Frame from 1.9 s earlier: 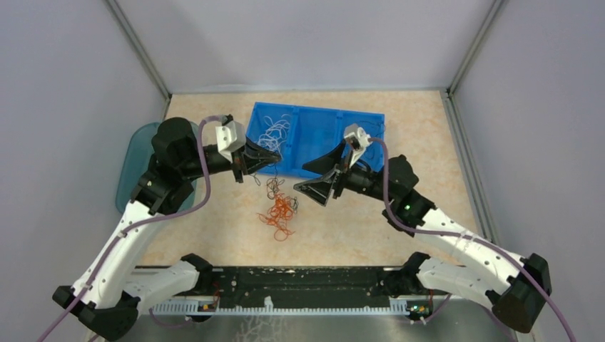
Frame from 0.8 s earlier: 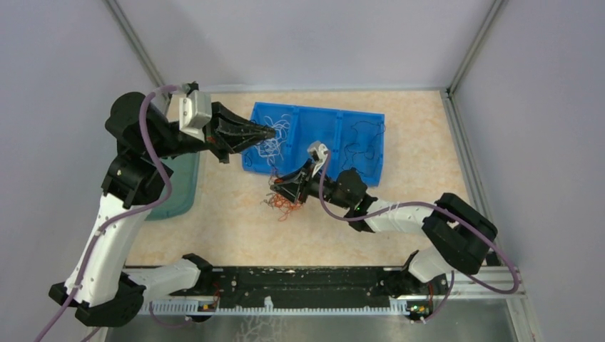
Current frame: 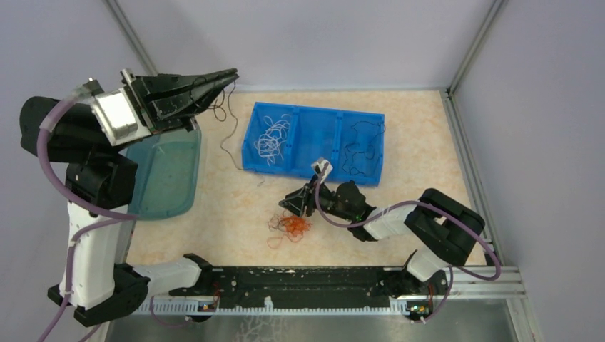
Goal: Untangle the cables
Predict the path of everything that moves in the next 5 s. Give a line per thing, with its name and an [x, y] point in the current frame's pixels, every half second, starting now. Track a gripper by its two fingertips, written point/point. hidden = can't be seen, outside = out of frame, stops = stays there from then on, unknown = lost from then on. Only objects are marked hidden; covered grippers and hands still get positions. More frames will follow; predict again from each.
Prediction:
black cable: [226, 117] [236, 114] [297, 130] [348, 129] [362, 122] [368, 123] [372, 124] [372, 124] [370, 128] [362, 140] [358, 149]
robot's left gripper: [235, 71]/[235, 71] [251, 78]/[251, 78] [321, 111]/[321, 111] [371, 103]/[371, 103] [386, 107]/[386, 107] [397, 105]/[397, 105] [392, 105]/[392, 105] [391, 110]/[391, 110] [393, 111]/[393, 111] [370, 118]/[371, 120] [357, 141]/[357, 142]
robot's right gripper: [279, 202]/[285, 196] [284, 186]/[297, 175] [358, 149]/[380, 152] [387, 148]/[410, 156] [396, 150]/[418, 159] [394, 150]/[416, 160] [397, 150]/[419, 160] stops

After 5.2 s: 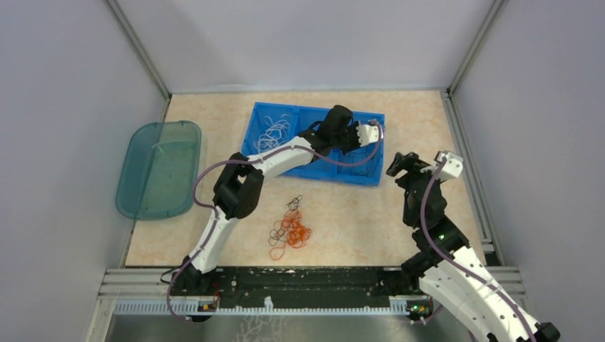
black cable: [285, 222] [285, 222] [285, 222] [285, 222] [285, 221] [283, 214] [280, 207] [280, 203] [279, 197] [277, 190] [274, 176]
orange cable: [293, 231] [293, 231] [293, 231] [293, 231] [293, 231] [294, 227] [296, 223] [297, 221] [292, 216] [286, 211] [281, 215]
orange cable: [291, 235] [291, 235] [291, 235] [291, 235] [291, 235] [293, 230] [295, 226] [296, 223] [292, 218] [286, 212] [280, 217]
robot's left gripper: [360, 141]/[360, 141] [363, 138]/[365, 159] [334, 108]/[338, 138] [268, 153]/[274, 182] [265, 151]/[272, 182] [265, 157]/[273, 187] [271, 163]/[279, 189] [282, 173]/[285, 193] [286, 184]/[286, 184] [282, 168]/[282, 168] [282, 151]/[282, 151]
robot's right gripper: [399, 153]/[420, 163] [400, 152]/[421, 163] [368, 152]/[389, 157] [300, 199]/[317, 193] [289, 202]/[295, 199] [280, 176]/[281, 176] [277, 170]/[278, 170] [273, 171]/[273, 170] [269, 171]/[271, 165] [295, 175]/[301, 157] [270, 190]/[277, 171]

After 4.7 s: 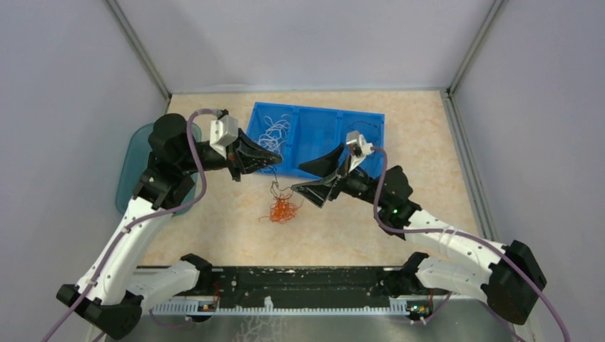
black cable: [277, 185] [272, 169] [268, 153] [282, 147] [339, 146] [358, 147] [353, 157] [352, 159] [357, 187] [363, 197] hidden
orange cable: [282, 210] [280, 218] [279, 226] [279, 233] stops
orange cable: [281, 212] [279, 220] [278, 229] [276, 238] [274, 243] stops
robot's left gripper: [282, 160]/[282, 160] [282, 142]/[282, 142] [272, 117]/[272, 117] [291, 117]/[291, 117] [356, 125]/[356, 125] [375, 122]/[376, 125] [348, 125]/[358, 147] [337, 130]/[345, 153] [342, 140]/[346, 163] [341, 132]/[346, 155] [281, 110]/[293, 133]
robot's right gripper: [292, 185]/[298, 166] [263, 188]/[270, 174] [272, 203]/[278, 194] [299, 177]/[313, 166] [378, 153]/[400, 160] [390, 159]/[414, 166] [383, 150]/[407, 156] [373, 145]/[396, 150] [348, 149]/[359, 149] [355, 148]/[365, 149] [357, 183]/[371, 185]

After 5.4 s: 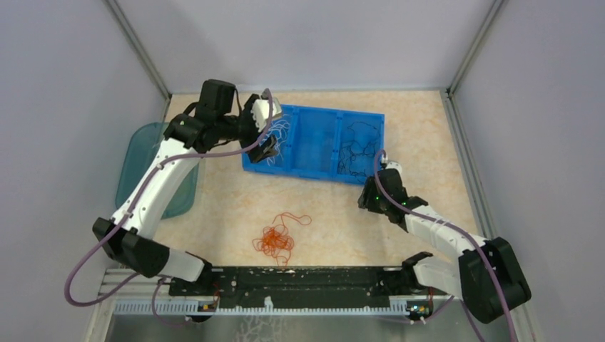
robot's left gripper: [266, 126]/[277, 152] [261, 123]/[272, 151] [260, 127]/[272, 155] [256, 133]/[268, 162] [255, 136]/[266, 165] [249, 155]/[259, 184] [247, 155]/[256, 186] [246, 157]/[255, 188] [245, 162]/[253, 193] stops
robot's right gripper: [359, 201]/[370, 203] [365, 192]/[365, 192] [359, 144]/[359, 144] [350, 140]/[353, 140] [337, 117]/[356, 115] [304, 203]/[317, 192] [302, 226]/[311, 217] [298, 216]/[299, 216] [295, 212]/[305, 206] [302, 223]/[308, 222] [296, 214]/[296, 214]

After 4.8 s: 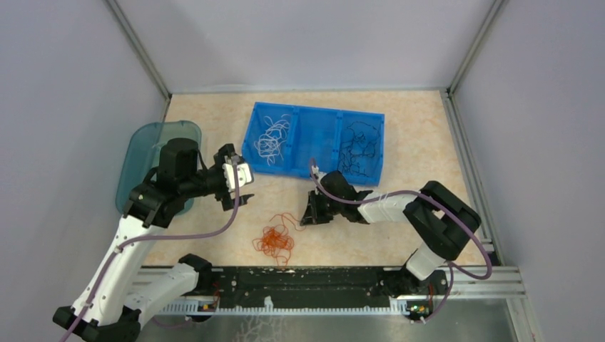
orange cable: [279, 235] [280, 216] [279, 205] [270, 213] [266, 210] [263, 206] [263, 203] [263, 192] [258, 182] [254, 170] [242, 155]
orange cable: [274, 243] [280, 225] [281, 213] [271, 222] [272, 220] [270, 223] [271, 219] [273, 210] stops
robot's left gripper: [245, 162]/[253, 193] [251, 172]/[261, 204] [259, 172]/[268, 203] [268, 188]/[269, 193] [269, 190]/[269, 190] [269, 182]/[269, 182] [271, 174]/[271, 174] [270, 169]/[270, 169] [269, 163]/[269, 163] [257, 136]/[257, 136] [224, 88]/[224, 88]
robot's right gripper: [301, 224]/[301, 223] [279, 183]/[280, 183] [269, 181]/[269, 181] [260, 185]/[260, 184] [267, 186]/[271, 171] [280, 201]/[286, 177] [254, 187]/[259, 172] [251, 186]/[257, 172] [254, 196]/[260, 184] [267, 213]/[273, 204] [272, 218]/[278, 209]

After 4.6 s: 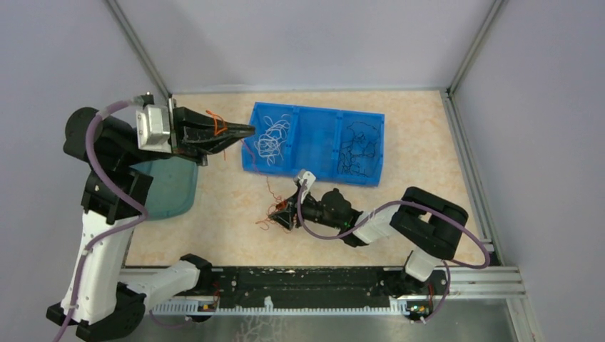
orange cable: [253, 167] [239, 152] [225, 137] [254, 151] [302, 139] [312, 128] [319, 135] [315, 143] stops
robot's left gripper: [253, 127]/[253, 127] [204, 69]/[204, 69] [198, 69]/[198, 69] [269, 93]/[269, 93] [304, 92]/[304, 92] [328, 85]/[328, 85] [321, 109]/[326, 117] [307, 113]/[318, 128] [257, 116]/[271, 141] [251, 192]/[254, 213] [252, 198]/[253, 214]
robot's right gripper: [269, 215]/[275, 206] [272, 219]/[279, 210] [270, 205]/[282, 187] [299, 177]/[319, 162] [334, 165]/[359, 159] [342, 164]/[369, 159] [342, 166]/[369, 160] [339, 160]/[367, 156] [294, 188]/[315, 172] [300, 192]/[320, 175] [306, 186]/[327, 170]

